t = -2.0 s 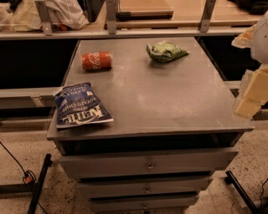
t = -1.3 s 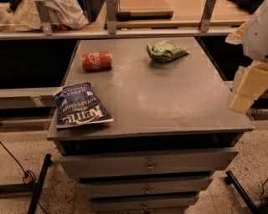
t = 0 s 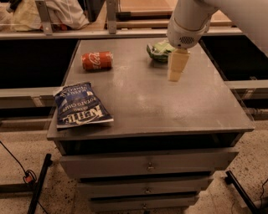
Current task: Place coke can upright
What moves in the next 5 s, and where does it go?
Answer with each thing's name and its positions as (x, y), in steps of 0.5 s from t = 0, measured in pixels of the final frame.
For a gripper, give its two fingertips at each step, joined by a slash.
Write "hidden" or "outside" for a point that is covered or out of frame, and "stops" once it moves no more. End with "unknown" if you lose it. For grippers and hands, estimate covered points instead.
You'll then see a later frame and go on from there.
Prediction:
robot gripper: (173, 82)/(172, 35) (158, 75)/(159, 32) (144, 67)/(146, 28) (135, 64)/(137, 25) (123, 64)/(126, 26) (116, 66)/(117, 28) (111, 69)/(111, 33) (107, 71)/(107, 38) (104, 72)/(103, 43) (100, 73)/(99, 46) (96, 74)/(95, 47)

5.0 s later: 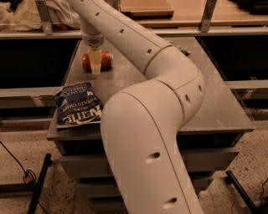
red coke can: (97, 61) (97, 61) (97, 61) (98, 60) (98, 60) (98, 59) (99, 59) (104, 54) (109, 48) (114, 42) (122, 38)
robot gripper: (96, 74)/(95, 47) (94, 74)/(93, 48) (93, 74)/(93, 48) (93, 71)/(93, 51) (94, 67)/(93, 53) (94, 66)/(93, 53) (95, 65)/(94, 52) (99, 60)/(100, 46) (103, 53)/(106, 40) (108, 45)/(110, 35) (116, 40)/(117, 31)

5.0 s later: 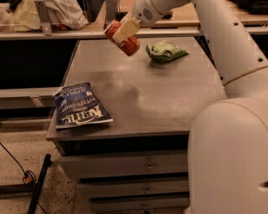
red coke can: (122, 38) (127, 44) (132, 49) (134, 53) (136, 54) (141, 56) (147, 58) (150, 63) (152, 68) (154, 72) (157, 76)
robot gripper: (116, 40)/(117, 31) (121, 45)/(122, 34) (127, 50)/(128, 38) (130, 52)/(131, 41) (133, 54)/(133, 42) (140, 56)/(139, 44) (147, 59)/(145, 46) (149, 64)/(148, 51) (151, 69)/(150, 56) (153, 73)/(152, 61) (155, 77)/(155, 64)

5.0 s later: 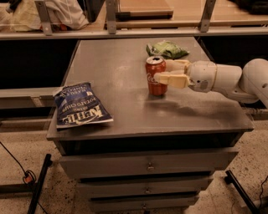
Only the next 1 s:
red coke can: (157, 76) (164, 78) (162, 77)
robot gripper: (155, 77)/(155, 64) (161, 88)/(172, 58) (172, 93)/(186, 56)

